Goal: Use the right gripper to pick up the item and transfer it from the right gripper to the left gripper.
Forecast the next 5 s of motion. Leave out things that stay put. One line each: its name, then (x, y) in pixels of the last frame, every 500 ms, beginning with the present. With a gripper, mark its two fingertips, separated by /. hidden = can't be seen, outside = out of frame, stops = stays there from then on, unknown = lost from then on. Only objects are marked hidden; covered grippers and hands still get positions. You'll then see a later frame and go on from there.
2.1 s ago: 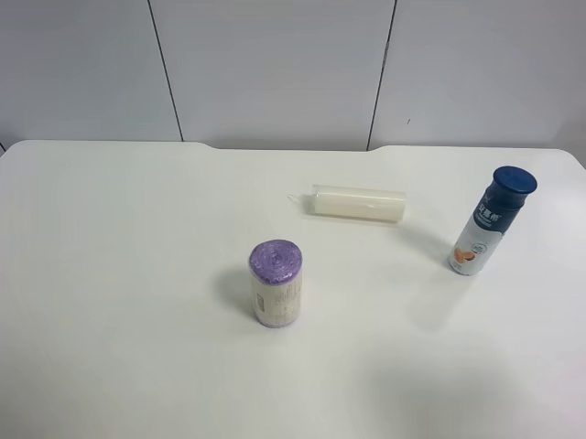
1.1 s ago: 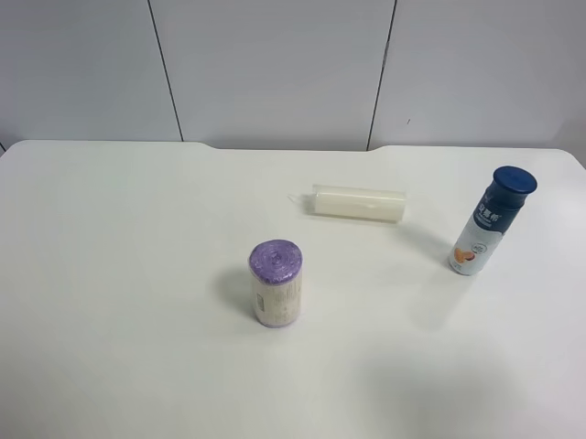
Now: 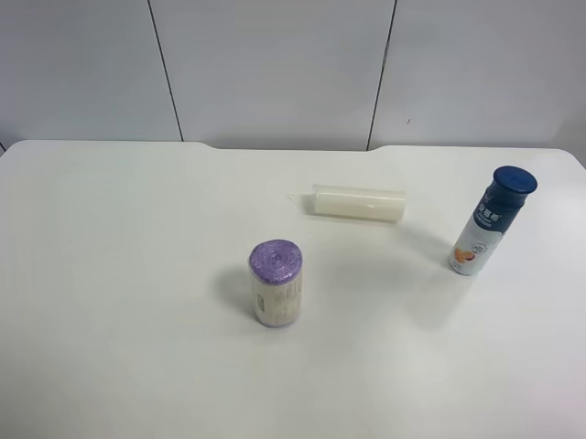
blue and white yogurt bottle: (491, 219) (491, 219) (491, 219) (491, 219) (491, 219) (490, 219) (497, 200) (473, 178) (423, 165) (360, 154) (322, 164)
right gripper: outside (529, 155)/(583, 158) (480, 184)/(562, 186) (466, 202)/(541, 203) (471, 208)/(529, 210) (480, 211)/(519, 214) (487, 192)/(528, 195) (463, 169)/(506, 171) (415, 155)/(458, 155) (360, 138)/(399, 147) (323, 150)/(363, 152)

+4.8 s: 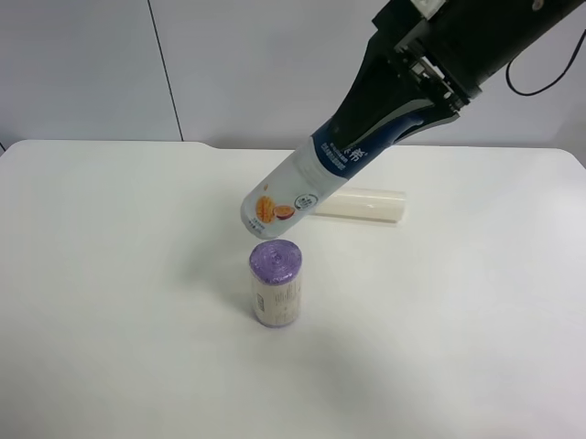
blue and white yogurt bottle: (336, 156) (302, 173) (285, 162) (271, 152) (258, 139) (252, 127) (249, 126) (250, 127) (254, 126) (256, 124) (258, 122)
left gripper: outside outside outside (190, 248)/(150, 151) (222, 235)/(178, 144) (233, 239)/(192, 135) (240, 225)/(202, 131) (242, 212)/(208, 133) (243, 208)/(210, 133) stops
right gripper: (336, 144)/(375, 148) (304, 159)/(345, 157) (289, 145)/(330, 149) (277, 131)/(318, 141) (266, 116)/(307, 135) (258, 106)/(301, 127) (256, 101)/(299, 124) (257, 98)/(300, 122) (271, 103)/(321, 123) (292, 112)/(352, 125) (351, 122)/(421, 120)

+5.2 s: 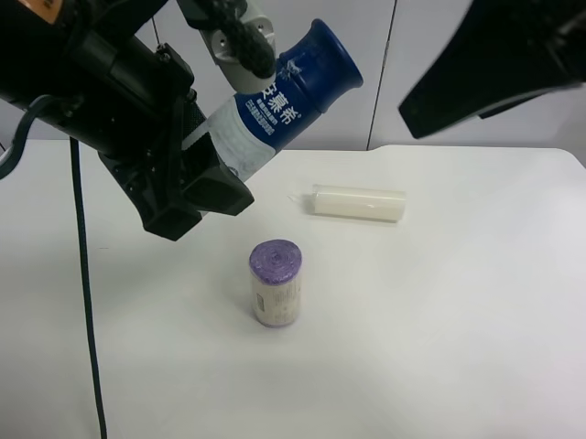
blue and white yogurt bottle: (258, 122) (258, 122) (258, 121) (258, 121) (246, 118) (217, 110) (115, 107) (93, 143) (89, 186) (86, 229) (93, 252)
left gripper: (246, 206)/(212, 131) (246, 206)/(212, 131) (246, 206)/(212, 131) (246, 206)/(212, 131) (240, 198)/(204, 128) (225, 180)/(184, 123) (138, 157)/(95, 125) (116, 183)/(75, 161) (110, 219)/(71, 201) (105, 254)/(67, 242) (120, 257)/(55, 255)
right gripper: (408, 126)/(481, 112) (548, 325)/(582, 330) outside outside outside outside outside outside outside outside outside

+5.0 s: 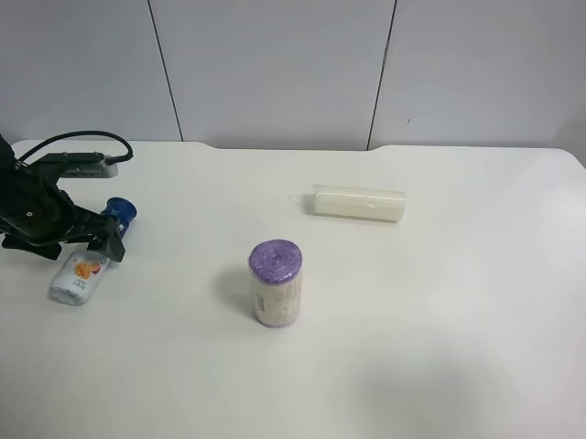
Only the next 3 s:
left gripper: (120, 257)/(55, 255) (109, 217)/(41, 216) (46, 142)/(0, 146) outside outside outside outside

